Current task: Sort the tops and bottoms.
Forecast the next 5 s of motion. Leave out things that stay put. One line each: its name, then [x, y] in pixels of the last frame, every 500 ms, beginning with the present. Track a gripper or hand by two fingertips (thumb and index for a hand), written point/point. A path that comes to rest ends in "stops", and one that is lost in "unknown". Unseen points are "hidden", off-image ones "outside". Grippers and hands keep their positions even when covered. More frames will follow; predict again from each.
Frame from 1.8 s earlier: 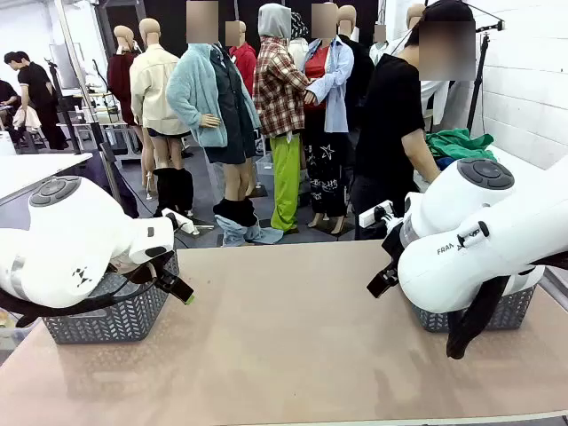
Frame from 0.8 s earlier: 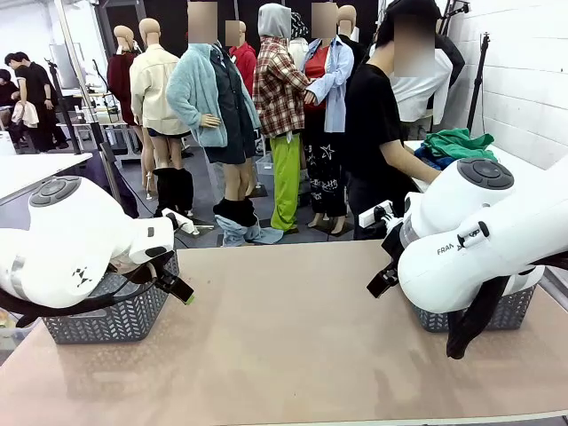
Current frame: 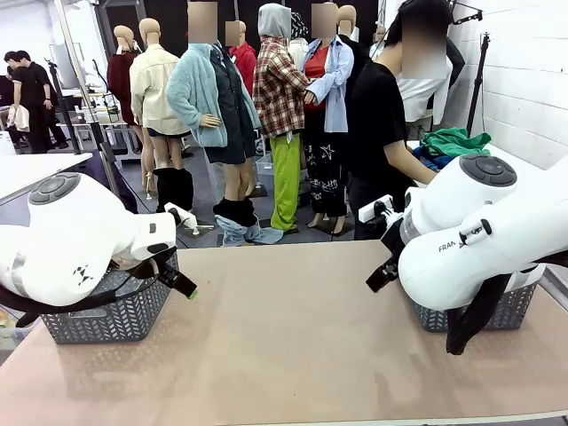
white plastic basket: hidden hidden hidden [457, 172] [453, 170] [433, 164] [411, 162] [361, 170] [318, 179] [304, 191] [298, 202]
green drawstring shorts: [457, 147] [457, 147] [457, 147] [457, 147] [453, 146] [438, 138] [415, 138] [368, 146] [328, 155] [317, 167] [312, 178]
blue shirt: [430, 162] hidden hidden [430, 162] [428, 161] [413, 155] [399, 160] [354, 170] [315, 180] [302, 194] [296, 207]
blue garment with red logo: [446, 162] hidden hidden [446, 162] [442, 162] [421, 152] [395, 150] hidden hidden hidden hidden
navy garment: [438, 163] hidden hidden [438, 163] [434, 162] [419, 156] [404, 156] [355, 165] [313, 175] [300, 186] [293, 198]
hand on the left: outside outside outside [464, 169]/[472, 177] [459, 166]/[466, 174] [430, 157]/[442, 163] [380, 151]/[390, 160] [325, 157]/[332, 167] [277, 163]/[281, 174] [262, 172]/[261, 183] [251, 181]/[248, 193]
robot's left gripper: [194, 296]/[168, 279] [188, 229]/[161, 208] [80, 186]/[39, 176] [6, 240]/outside [14, 255]/outside stops
robot's right gripper: [401, 269]/[372, 290] [411, 206]/[380, 229] [539, 174]/[492, 182] outside outside stops

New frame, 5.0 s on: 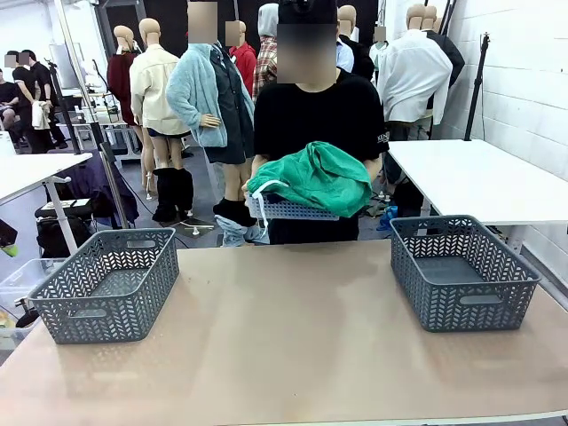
white plastic basket: [298, 202] [285, 223] [272, 228] [271, 267] [273, 237] [276, 207] [279, 178] [275, 190] [271, 195] [293, 192] [345, 177]
green drawstring shorts: [312, 178] [295, 201] [289, 300] stops
blue shirt: [296, 207] hidden [260, 221] [264, 282] [267, 277] [269, 272] [271, 266] stops
blue garment with red logo: hidden hidden [298, 283] [299, 296] stops
navy garment: [293, 198] hidden [274, 241] [272, 271] stops
hand on the left: [251, 181]/[248, 193] [233, 199]/[228, 217] [216, 240]/[218, 259] [213, 259]/[209, 277] [219, 224]/[214, 242] [225, 189]/[219, 208] [232, 154]/[224, 173] [230, 172]/[222, 184] [225, 177]/[219, 188] [245, 176]/[246, 188] [307, 165]/[321, 175]
hand on the right: [362, 179]/[359, 193] [344, 195]/[346, 213] [333, 247]/[330, 262] [333, 269]/[338, 274] [331, 230]/[337, 241] [329, 192]/[336, 207] [328, 154]/[335, 173] [318, 170]/[328, 183] [313, 176]/[322, 188] [325, 171]/[336, 181] [356, 156]/[373, 164]

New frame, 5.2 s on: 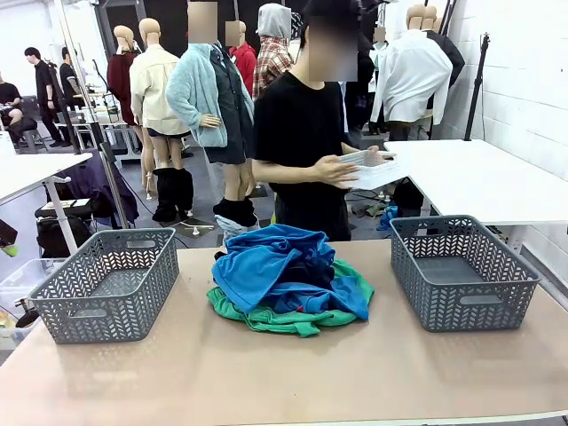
white plastic basket: [369, 169] [400, 157] [435, 159] [457, 166] [461, 170] stops
hand on the left: [339, 158]/[358, 167] [395, 148]/[418, 152] [449, 153]/[471, 158] [477, 162]/[498, 170] [486, 170]/[499, 177] [444, 178]/[446, 184] [380, 216]/[376, 223] [327, 224]/[322, 231] [294, 229]/[289, 236] [274, 231]/[270, 239] [255, 233]/[251, 242]
hand on the right: [371, 148]/[390, 156] [382, 139]/[400, 145] [416, 140]/[431, 145] [439, 146]/[454, 152] [443, 153]/[459, 158] [449, 133]/[452, 138] [421, 171]/[421, 179] [404, 179]/[403, 188] [387, 195]/[387, 204] [370, 217]/[372, 226] [354, 240]/[358, 248]

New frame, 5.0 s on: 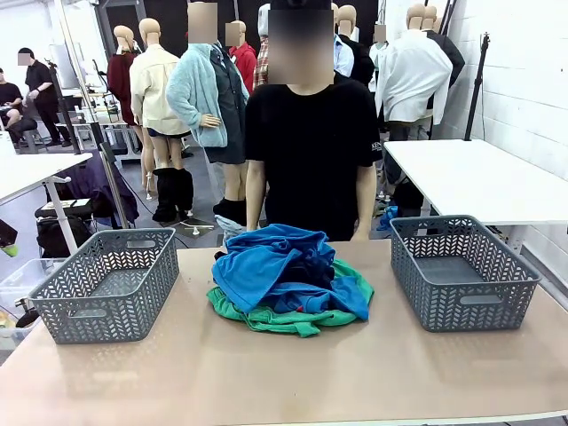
blue shirt: [271, 266] [271, 266] [271, 266] [271, 266] [271, 266] [271, 266] [271, 266] [271, 266] [271, 265] [271, 260] [270, 248]
hand on the left: [255, 233]/[251, 242] [246, 236]/[243, 245] [240, 239]/[237, 248] stops
hand on the right: [354, 240]/[358, 248] [348, 239]/[352, 248] [343, 239]/[347, 248] stops
robot's left gripper: [16, 253]/outside [91, 216]/[55, 207] [148, 229]/[121, 213] [152, 221]/[126, 205] [221, 225]/[202, 209] [248, 231]/[233, 216] [262, 242]/[249, 229] [265, 247]/[252, 233] [264, 246]/[257, 238] [262, 242]/[261, 241] [262, 223]/[262, 222]

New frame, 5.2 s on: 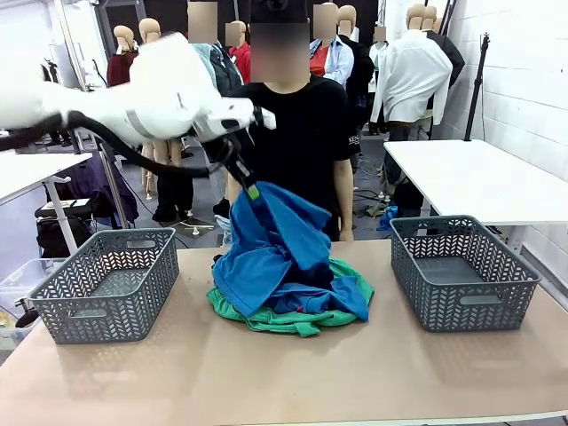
blue shirt: [270, 243] [274, 185] [258, 164] [242, 143] [225, 122] [224, 123] [225, 123] [220, 123] [224, 123] [209, 125] [151, 134]
hand on the left: [241, 237]/[239, 246] outside outside outside [248, 244]/[242, 252] outside outside [140, 193]/[125, 214] [129, 193]/[116, 213] [128, 194]/[116, 215] [134, 190]/[122, 210]
robot's left gripper: [257, 198]/[256, 197] [244, 103]/[244, 102] [217, 14]/[216, 13] outside outside stops

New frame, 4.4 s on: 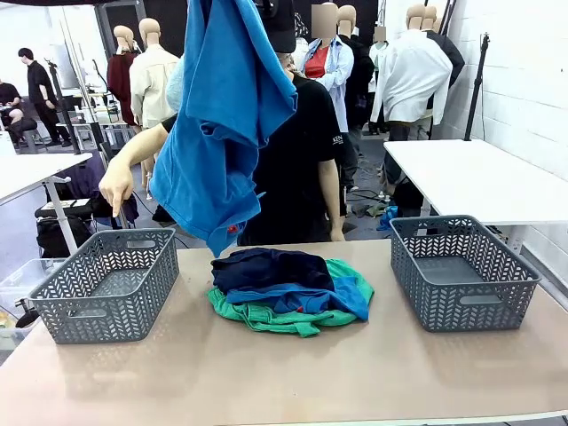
blue shirt: [220, 123] [163, 132] [105, 141] [48, 149] [78, 204] [88, 228] [98, 252] [106, 272] [106, 277] [105, 281] [105, 283]
hand on the left: [127, 195]/[115, 217] [133, 191]/[121, 211] [139, 186]/[127, 206] [146, 182]/[133, 201] [148, 181]/[137, 200] [149, 181]/[137, 200] [149, 181]/[137, 200] [154, 184]/[142, 202] [180, 196]/[171, 210] [205, 208]/[199, 219] [229, 225]/[224, 234]
hand on the right: [332, 240]/[336, 248] [336, 240]/[340, 249] [340, 240]/[344, 249] [344, 241]/[348, 249] stops
robot's left gripper: outside outside outside [46, 47]/[44, 46] [62, 115]/[61, 114] [62, 112]/[61, 112] [77, 165]/[75, 165] [99, 239]/[98, 239] [106, 270]/[104, 270] [116, 262]/[98, 262] [110, 225]/[76, 224]

